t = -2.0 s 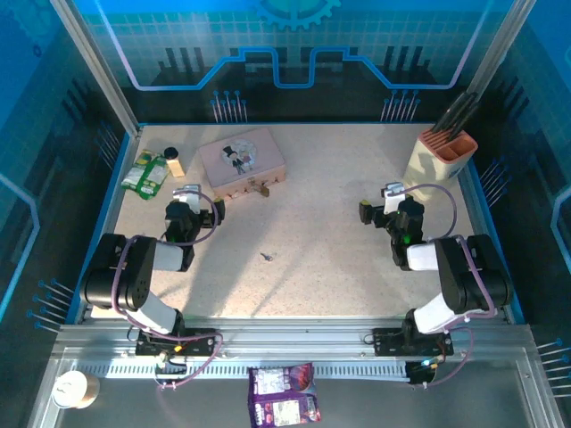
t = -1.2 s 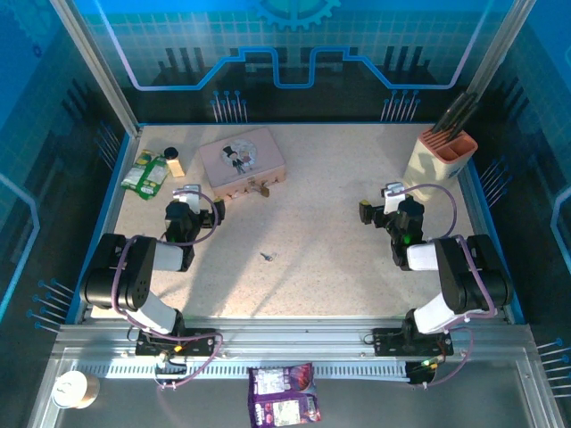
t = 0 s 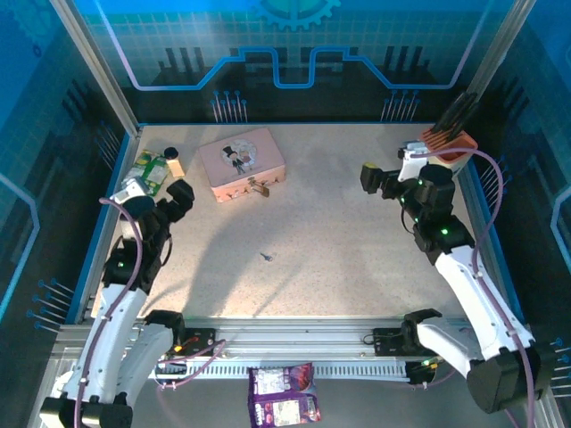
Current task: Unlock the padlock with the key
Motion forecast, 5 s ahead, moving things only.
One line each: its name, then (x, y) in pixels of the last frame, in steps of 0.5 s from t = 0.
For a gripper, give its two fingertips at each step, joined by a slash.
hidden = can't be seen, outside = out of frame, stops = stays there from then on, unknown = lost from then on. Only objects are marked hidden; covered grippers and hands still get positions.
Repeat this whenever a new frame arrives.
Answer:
robot's left gripper: (154, 203)/(180, 184) (188, 230)/(214, 216) (202, 247)/(227, 238) (209, 245)/(232, 239) (209, 244)/(232, 239) (208, 244)/(231, 239) (208, 244)/(230, 239) (207, 244)/(230, 239) (205, 245)/(229, 239) (220, 249)/(239, 239) (224, 253)/(243, 243)
robot's right gripper: (368, 165)/(402, 161) (342, 219)/(370, 216) (287, 254)/(312, 249) (265, 245)/(281, 245) (262, 252)/(274, 252) (264, 254)/(274, 253) (266, 256)/(274, 255) (268, 256)/(273, 256) (271, 257)/(272, 257) (283, 257)/(283, 257) (290, 260)/(291, 260)

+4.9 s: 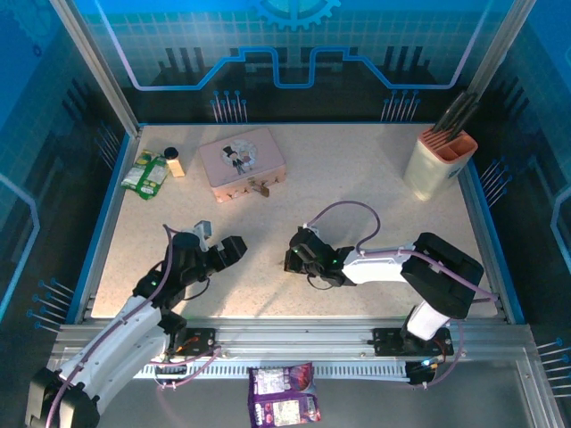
robot's left gripper: (226, 253)/(245, 243) (219, 251)/(240, 240) (216, 252)/(240, 241) (215, 251)/(239, 241) (213, 250)/(237, 241) (208, 250)/(232, 242) (205, 250)/(230, 242) (228, 260)/(245, 247) (245, 266)/(249, 244) (250, 260)/(247, 237) (250, 254)/(245, 237)
robot's right gripper: (289, 258)/(289, 258) (288, 261)/(290, 261) (291, 267)/(295, 267) (285, 269)/(295, 268) (285, 270)/(294, 269) (284, 276)/(291, 274) (286, 279)/(287, 279) (290, 264)/(290, 264) (270, 241)/(271, 241) (250, 234)/(251, 234) (245, 241)/(245, 241)

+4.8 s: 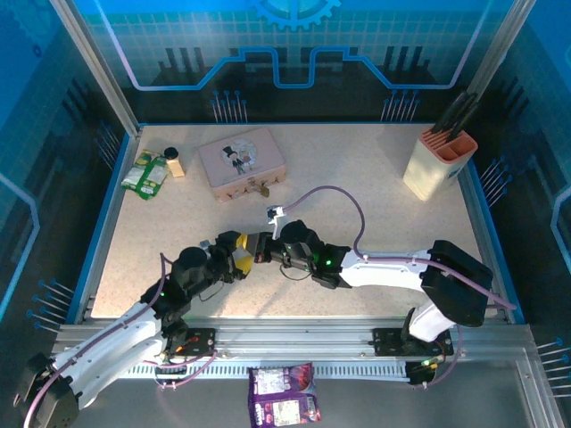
small metal key: (244, 247) (245, 255) (247, 259) (248, 258) (247, 246) (264, 225) (273, 215) (275, 213) (274, 212) (276, 212) (283, 218)
robot's left gripper: (250, 255)/(246, 236) (249, 252)/(246, 238) (248, 249)/(246, 242) (247, 247)/(247, 247) (241, 237)/(241, 236) (266, 205)/(266, 205) (273, 200)/(273, 200) (276, 196)/(276, 196) (275, 195)/(275, 195) (267, 200)/(274, 200) (256, 209)/(269, 211)
robot's right gripper: (245, 239)/(246, 239) (246, 246)/(246, 246) (250, 253)/(250, 253) (250, 250)/(251, 250) (251, 248)/(262, 248) (276, 223)/(284, 225) (277, 218)/(280, 216) (274, 218)/(275, 215) (275, 215)/(275, 215) (280, 214)/(280, 213) (289, 226)/(289, 225)

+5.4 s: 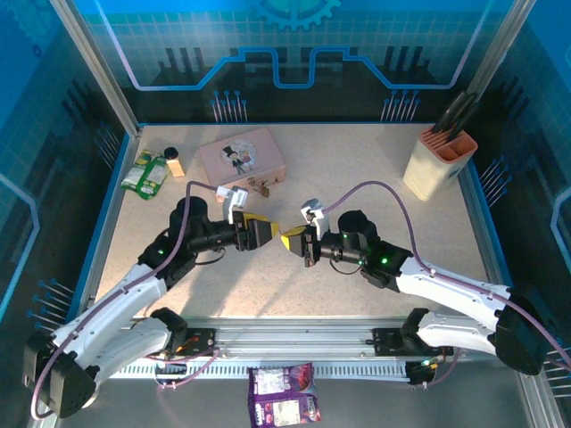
small metal key: (280, 234) (280, 231) (280, 229) (280, 224) (282, 222) (294, 226) (312, 233) (324, 239) (327, 242) (329, 243) (333, 245)
pink tin box: (242, 164) (242, 164) (242, 164) (242, 164) (242, 164) (242, 164) (242, 164) (242, 164) (242, 164) (242, 165) (249, 175)
robot's left gripper: (267, 220)/(278, 226) (277, 229)/(281, 232) (279, 225)/(279, 225) (279, 217)/(279, 217) (278, 217)/(278, 217) (247, 208)/(265, 205) (249, 213)/(267, 204) (256, 201)/(271, 190) (255, 193)/(264, 184) (258, 188)/(261, 186) (269, 202)/(272, 201)
robot's right gripper: (284, 237)/(285, 236) (282, 238)/(283, 237) (283, 232)/(283, 232) (281, 225)/(282, 224) (283, 223)/(283, 223) (310, 221)/(311, 221) (324, 234)/(324, 234) (327, 241)/(328, 241) (330, 243)/(331, 243) (333, 246)/(333, 246) (338, 247)/(338, 247)

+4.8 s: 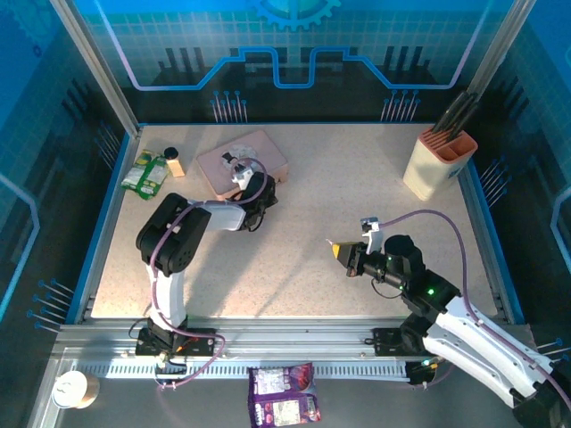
small metal key: (331, 243) (336, 247) (337, 251) (334, 251) (331, 251) (329, 252) (327, 254) (323, 260) (314, 263) stops
pink tin box: (243, 167) (260, 188) (284, 204) stops
robot's left gripper: (261, 194)/(264, 192) (278, 219)/(281, 218) (294, 240)/(296, 240) (281, 247)/(293, 249) (275, 251)/(293, 254) (279, 250)/(294, 252) (285, 253)/(292, 254) (286, 255)/(293, 255) (289, 250)/(296, 249) (294, 245)/(297, 243) (294, 245)/(296, 244)
robot's right gripper: (336, 246)/(336, 246) (341, 250)/(342, 250) (342, 254)/(342, 254) (339, 254)/(339, 254) (334, 253)/(335, 253) (330, 255)/(330, 255) (331, 255)/(331, 255) (327, 264)/(327, 264) (319, 265)/(320, 265) (305, 267)/(306, 267) (314, 261)/(315, 261)

